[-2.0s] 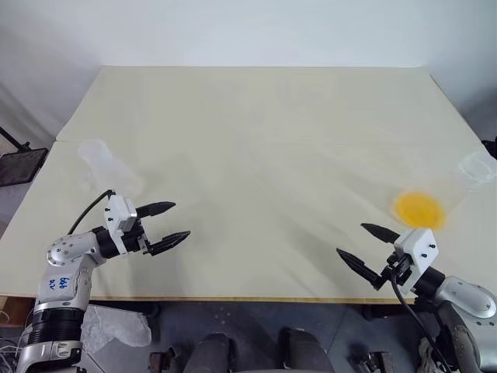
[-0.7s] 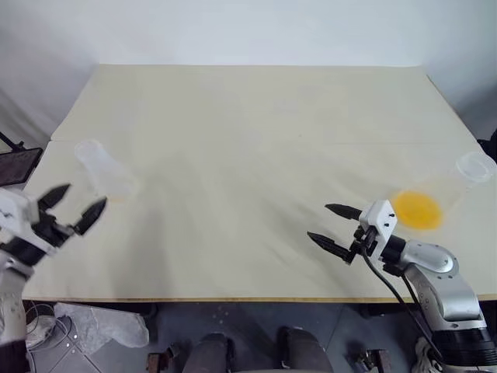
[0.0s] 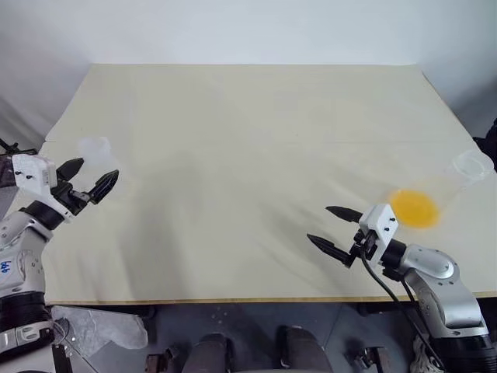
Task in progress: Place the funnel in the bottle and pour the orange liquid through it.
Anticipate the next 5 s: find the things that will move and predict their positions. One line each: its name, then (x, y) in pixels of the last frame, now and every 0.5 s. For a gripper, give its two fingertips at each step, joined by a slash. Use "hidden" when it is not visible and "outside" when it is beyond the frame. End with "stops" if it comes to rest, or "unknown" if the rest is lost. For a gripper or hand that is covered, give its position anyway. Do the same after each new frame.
translucent plastic conical flask: (107, 170) (106, 172) (107, 173) (119, 173) (238, 186) (298, 208) (305, 221) (306, 217) (305, 212) stops
clear plastic funnel: (89, 180) (89, 180) (89, 180) (92, 179) (94, 178) (97, 176) (103, 173) (103, 173) (103, 173) hidden (103, 173)
large clear bottle: (436, 192) (438, 193) (438, 193) (441, 194) (442, 194) (446, 196) (453, 199) stops
left gripper: (84, 159)/(119, 170) (77, 159)/(113, 169) (85, 149)/(120, 159) (108, 149)/(130, 157) (242, 158)/(254, 179) (313, 179)/(318, 212) (329, 196)/(332, 236) (325, 183)/(325, 222) (289, 163)/(293, 198) (222, 90)/(241, 117) (153, 68)/(180, 87)
right gripper: (325, 207)/(307, 234) (325, 202)/(306, 229) (325, 202)/(306, 229) (332, 204)/(311, 232) (358, 207)/(336, 235) (376, 210)/(351, 239) (383, 206)/(353, 238) (381, 205)/(351, 238) (380, 204)/(352, 238) (376, 197)/(350, 230) (371, 194)/(347, 226)

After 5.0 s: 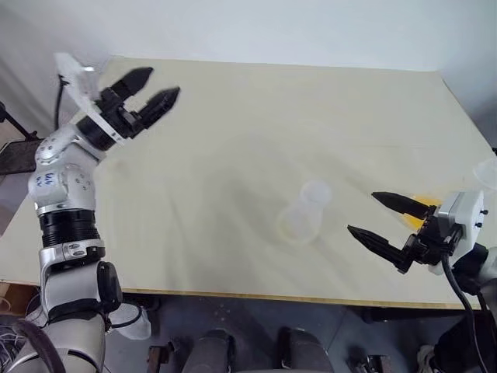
clear plastic funnel: (103, 173) (102, 173) (99, 173) (97, 173) (97, 173) (96, 171) (96, 171) (101, 169) (124, 166) (148, 163) (218, 146)
left gripper: (153, 68)/(180, 87) (105, 48)/(130, 54) (91, 103)/(119, 114) (66, 159)/(98, 173) (82, 183)/(112, 192) (102, 172)/(130, 180) (96, 167)/(126, 173) (111, 170)/(116, 171) (129, 168)/(133, 169) (147, 166)/(149, 168) (208, 147)/(209, 150)
right gripper: (371, 194)/(347, 226) (367, 193)/(343, 225) (367, 195)/(344, 227) (366, 196)/(343, 228) (361, 195)/(339, 227) (366, 196)/(344, 228) (369, 197)/(346, 229) (370, 195)/(347, 227) (370, 194)/(346, 226) (370, 193)/(346, 225) (376, 201)/(350, 232)

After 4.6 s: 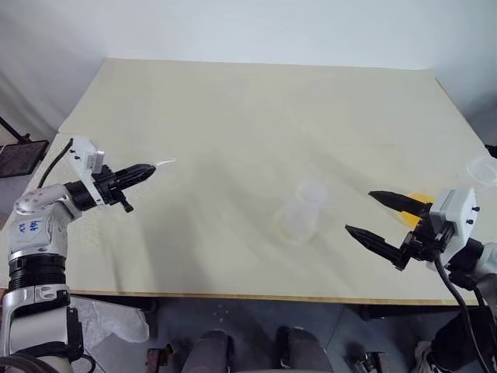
clear plastic funnel: (156, 165) (233, 141) (296, 126) (304, 149) (307, 158) (311, 162) (316, 166) (318, 174) (319, 182) (320, 187) (319, 187)
left gripper: (154, 165)/(156, 167) (221, 143)/(223, 146) (277, 129)/(278, 134) (287, 150)/(287, 154) (291, 159)/(290, 163) (295, 162)/(293, 166) (300, 165)/(298, 169) (285, 163)/(284, 179) (270, 161)/(270, 190) (260, 174)/(261, 209) (262, 184)/(264, 219)
right gripper: (368, 193)/(345, 226) (378, 203)/(351, 234) (386, 211)/(356, 241) (387, 214)/(355, 242) (388, 214)/(355, 243) (389, 214)/(356, 243) (391, 214)/(356, 242) (405, 213)/(368, 237) (420, 211)/(379, 232) (446, 217)/(399, 230) (483, 247)/(434, 249)

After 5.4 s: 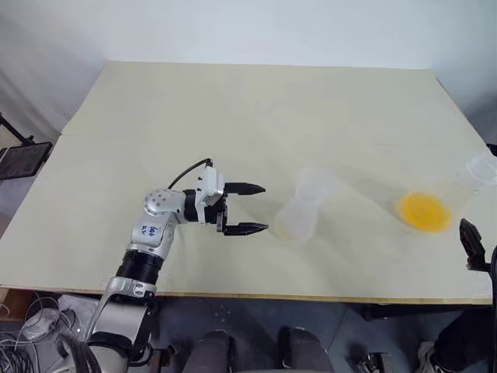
large clear bottle: (447, 196) (447, 196) (449, 195) (453, 194) (440, 183) (417, 168) (390, 155) (388, 151) (388, 147) (391, 140) (387, 136)
right gripper: (495, 220)/(463, 218) (495, 192)/(468, 191) (495, 169)/(459, 175) (495, 155)/(461, 166) (457, 147)/(429, 165) (408, 137)/(386, 163) (358, 132)/(344, 166) (348, 134)/(339, 172) (344, 141)/(338, 180) (341, 138)/(338, 181) (335, 141)/(337, 183)

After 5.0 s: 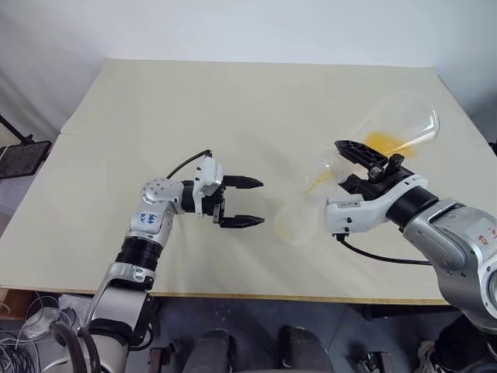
large clear bottle: (387, 136) (389, 132) (387, 132) (386, 131) (385, 128) (388, 122) (392, 113) (388, 116) (394, 130) (414, 143) (425, 162)
left gripper: (264, 184)/(266, 220) (263, 184)/(265, 220) (263, 184)/(265, 220) (263, 184)/(265, 220) (263, 185)/(265, 220) (266, 182)/(267, 218) (266, 182)/(268, 217) (265, 182)/(268, 217) (264, 181)/(266, 216) (262, 179)/(264, 214) (260, 176)/(264, 210)
right gripper: (335, 141)/(337, 183) (336, 141)/(340, 183) (335, 144)/(340, 184) (333, 145)/(340, 184) (331, 145)/(341, 183) (332, 142)/(343, 180) (335, 137)/(345, 174) (334, 136)/(342, 175) (372, 122)/(355, 157) (436, 108)/(390, 128) (459, 125)/(410, 138)

